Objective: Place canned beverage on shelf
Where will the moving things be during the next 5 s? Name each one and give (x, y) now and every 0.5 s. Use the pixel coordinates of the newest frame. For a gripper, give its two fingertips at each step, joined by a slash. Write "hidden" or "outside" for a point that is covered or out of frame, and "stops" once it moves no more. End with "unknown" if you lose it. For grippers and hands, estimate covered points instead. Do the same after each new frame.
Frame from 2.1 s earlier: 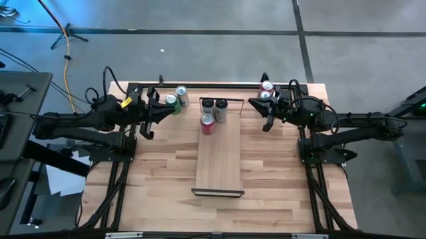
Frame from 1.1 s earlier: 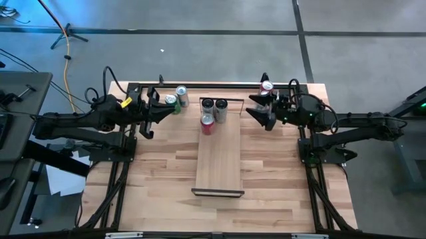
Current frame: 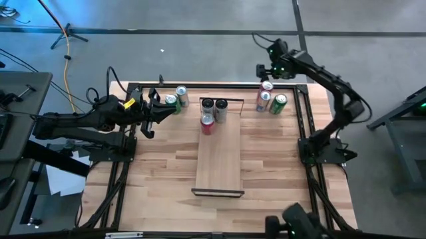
slim silver can: (263, 102) (263, 102) (263, 102) (263, 102) (263, 103) (261, 106) (258, 108) stops
robot's right gripper: (259, 76)/(274, 77) (259, 86)/(275, 85) (256, 87)/(271, 86) (253, 84)/(267, 90) (256, 88)/(270, 94) (249, 94)/(264, 98) (246, 102)/(261, 103) (251, 94)/(266, 98) (253, 97)/(267, 104) (250, 92)/(262, 101) (249, 92)/(262, 100)

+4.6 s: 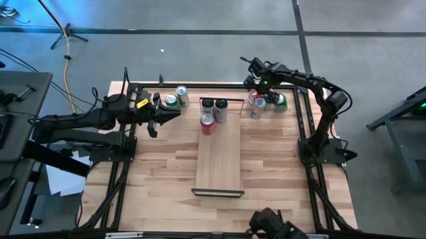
red soda can: (260, 96) (260, 96) (260, 96) (265, 98) (267, 99) (266, 93) (265, 87) (260, 87) (245, 109) (239, 117) (232, 124)
green soda can: (280, 104) (279, 103) (278, 103) (285, 107) (292, 109) (292, 109) (292, 109) (292, 109) hidden hidden hidden
robot's left gripper: (180, 112)/(180, 112) (180, 112)/(180, 112) (180, 112)/(180, 112) (180, 109)/(180, 109) (180, 109)/(180, 109) (179, 105)/(179, 105) (177, 96)/(177, 96) (181, 95)/(182, 99) (199, 98)/(199, 114) (217, 109)/(216, 126) (223, 117)/(222, 135)
robot's right gripper: (249, 93)/(262, 101) (251, 91)/(264, 99) (254, 92)/(265, 101) (256, 100)/(268, 108) (258, 100)/(270, 107) (262, 100)/(272, 103) (262, 81)/(272, 79) (251, 100)/(256, 90) (239, 122)/(240, 110) (228, 137)/(229, 123) (225, 140)/(225, 125)

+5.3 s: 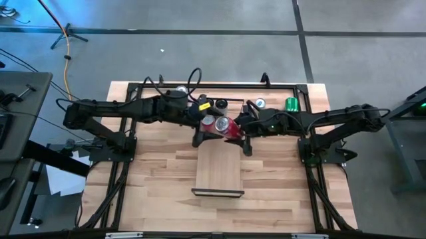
red soda can: (228, 129) (223, 131) (219, 134) (214, 137) (211, 145) (209, 150) stops
robot's left gripper: (224, 117)/(223, 135) (227, 118)/(227, 135) (222, 118)/(222, 129) (213, 128)/(215, 139) (210, 144)/(211, 155) stops
robot's right gripper: (225, 139)/(225, 125) (223, 141)/(223, 127) (224, 138)/(226, 120) (248, 110)/(258, 94) (251, 107)/(262, 91) stops

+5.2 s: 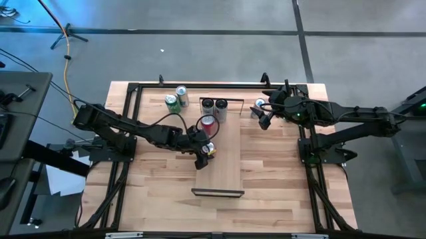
robot's left gripper: (209, 143)/(213, 156) (209, 142)/(214, 158) (213, 139)/(215, 154) (201, 138)/(202, 153) (181, 116)/(184, 132) (164, 103)/(168, 119) (161, 104)/(167, 121) stops
robot's right gripper: (251, 107)/(261, 92) (251, 107)/(261, 92) (251, 107)/(262, 92) (245, 121)/(251, 106) (226, 153)/(225, 137) (213, 162)/(222, 148) (205, 164)/(218, 151) (201, 158)/(215, 148) (198, 152)/(213, 144) (204, 153)/(214, 144) (229, 152)/(235, 140)

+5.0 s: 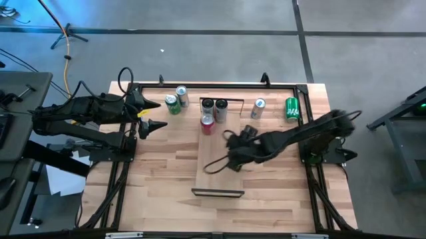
robot's left gripper: (161, 106)/(166, 121) (161, 103)/(167, 119) (166, 106)/(173, 122) (171, 109)/(177, 126) stops
robot's right gripper: (229, 152)/(235, 140) (236, 153)/(235, 141) (236, 151)/(232, 139) (231, 154)/(225, 143) (229, 154)/(224, 142) (229, 152)/(224, 140) (228, 152)/(223, 140) (228, 153)/(223, 139) (228, 152)/(222, 135) (228, 141)/(225, 124) (218, 132)/(222, 120)

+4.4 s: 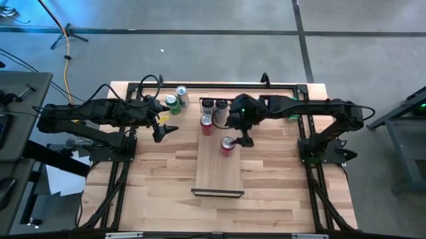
robot's right gripper: (230, 143)/(225, 126) (220, 134)/(222, 120) (214, 128)/(221, 119) (224, 132)/(229, 119) (242, 152)/(243, 138) (229, 169)/(230, 160) (228, 169)/(228, 169) (226, 167)/(226, 167) (228, 164)/(228, 164) (228, 159)/(228, 159) (227, 151)/(227, 151)

